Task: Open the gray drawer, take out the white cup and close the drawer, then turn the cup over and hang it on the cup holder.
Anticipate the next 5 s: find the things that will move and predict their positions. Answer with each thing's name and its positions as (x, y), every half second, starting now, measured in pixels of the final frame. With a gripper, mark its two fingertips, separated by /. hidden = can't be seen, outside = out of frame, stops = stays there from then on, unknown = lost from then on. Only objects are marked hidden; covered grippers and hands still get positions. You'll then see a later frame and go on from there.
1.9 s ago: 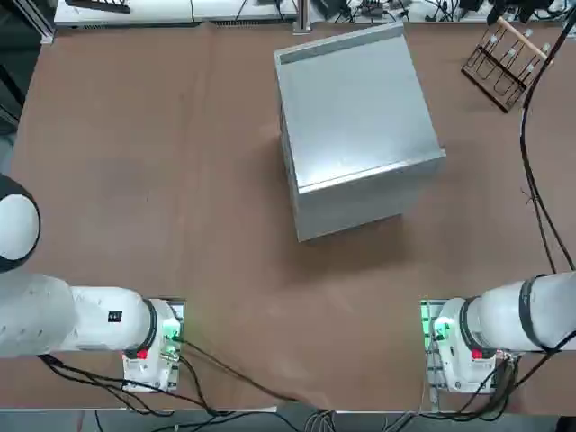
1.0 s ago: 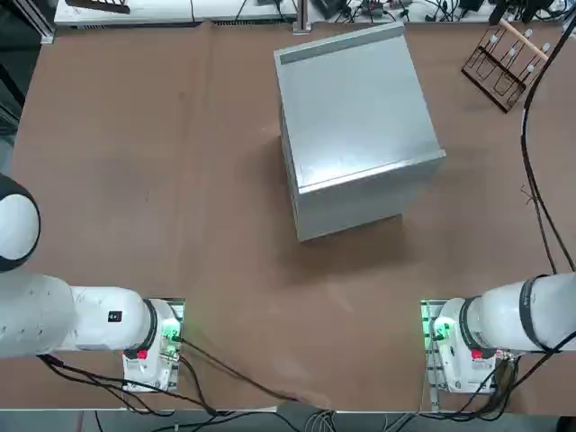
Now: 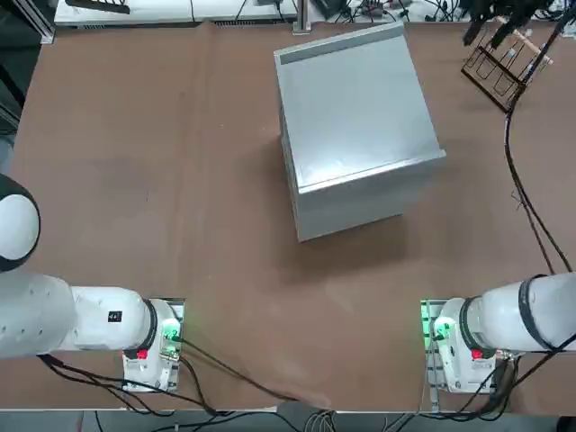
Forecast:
right black gripper: (466, 43)/(493, 46) (453, 70)/(478, 73) (442, 91)/(464, 94) (432, 95)/(454, 97) (426, 97)/(445, 99) (423, 98)/(442, 101) (422, 97)/(439, 102) (419, 95)/(435, 103) (418, 95)/(433, 104) stops

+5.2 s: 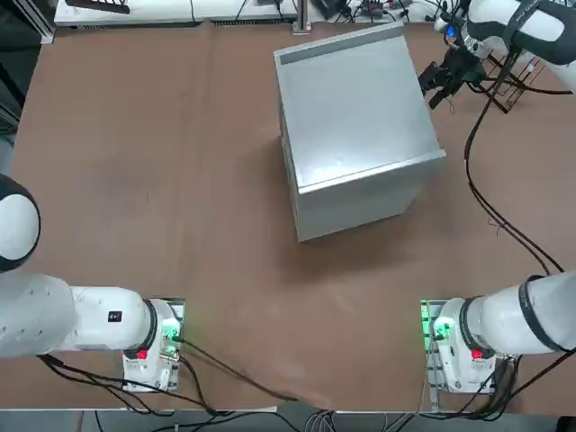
gray-fronted wooden drawer: hidden hidden hidden (425, 110) (439, 107) (449, 105) stops
white cup with black handle: hidden hidden hidden (418, 106) (430, 103) (438, 102) stops
right black gripper: (418, 95)/(432, 107) (422, 97)/(435, 108) (442, 97)/(454, 106) (463, 96)/(471, 106) (477, 95)/(484, 104) (490, 88)/(497, 95) (500, 68)/(514, 72) (509, 49)/(531, 49) (487, 37)/(513, 39) (466, 39)/(495, 45) (447, 50)/(476, 59)

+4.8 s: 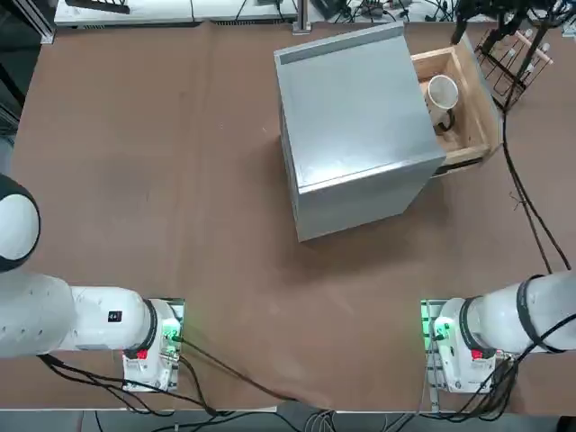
white cup with black handle: (440, 101) (440, 101) (440, 101) (440, 101) (440, 101) (440, 101) (440, 101) (443, 101) (446, 98) (450, 88) (468, 67)
right black gripper: (454, 42)/(484, 51) (440, 58)/(469, 67) (429, 77)/(456, 83) (428, 86)/(452, 87) (430, 101)/(451, 93) (432, 107)/(449, 96) (431, 112)/(446, 100) (431, 114)/(441, 102) (432, 108)/(440, 97) (437, 95)/(444, 85) (455, 74)/(462, 64)

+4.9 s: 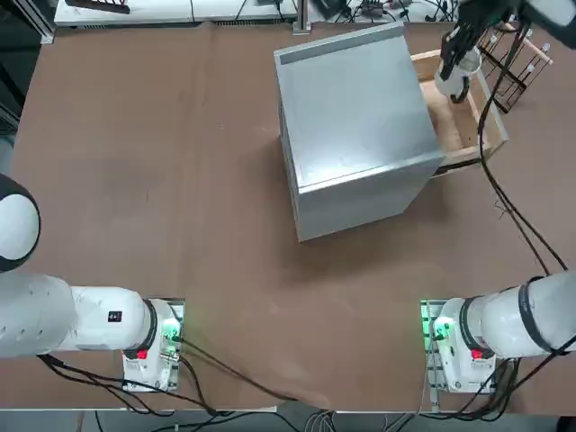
white cup with black handle: (457, 72) (500, 53) (537, 48) (539, 66) (527, 85) (514, 105) (509, 112) (504, 119) (502, 124) (499, 128) (499, 130)
right black gripper: (444, 78)/(451, 68) (488, 60)/(494, 50) (535, 58)/(539, 50) (544, 81)/(547, 73) (537, 104)/(540, 95) (523, 121)/(525, 112) (517, 125)/(519, 116) (511, 128)/(513, 119) (508, 128)/(510, 118) (505, 129)/(507, 118) (507, 100)/(512, 94)

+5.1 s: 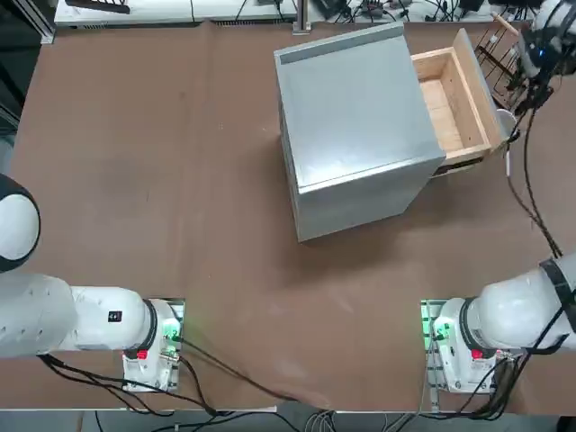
gray-fronted wooden drawer: (451, 104) (451, 104) (451, 104) (447, 105) (434, 108) (414, 112) (398, 115) hidden hidden hidden hidden
right black gripper: (508, 90)/(514, 86) (512, 88)/(515, 85) (499, 84)/(501, 82) (484, 85)/(487, 83) (469, 87)/(471, 84) (449, 93)/(451, 90) (434, 98)/(435, 95) (422, 100)/(424, 97) (420, 98)/(422, 95) (419, 96)/(421, 94) (434, 77)/(438, 75)

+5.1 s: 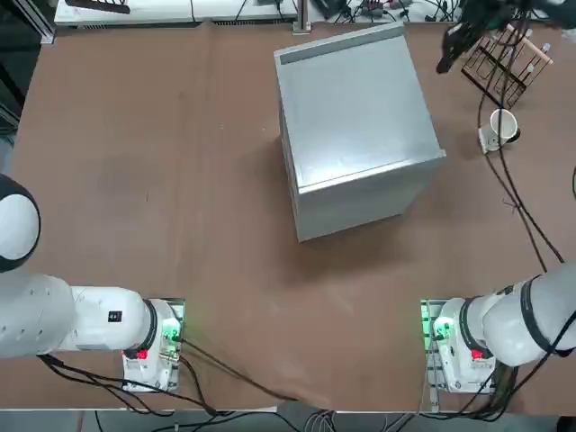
right black gripper: (438, 72)/(442, 70) (468, 47)/(478, 45) (489, 37)/(507, 32) (505, 38)/(528, 32) (525, 48)/(541, 49) (546, 61)/(553, 71) (568, 74)/(564, 94) (561, 95)/(558, 119) (544, 111)/(543, 137) (534, 114)/(531, 140) (522, 117)/(517, 141)

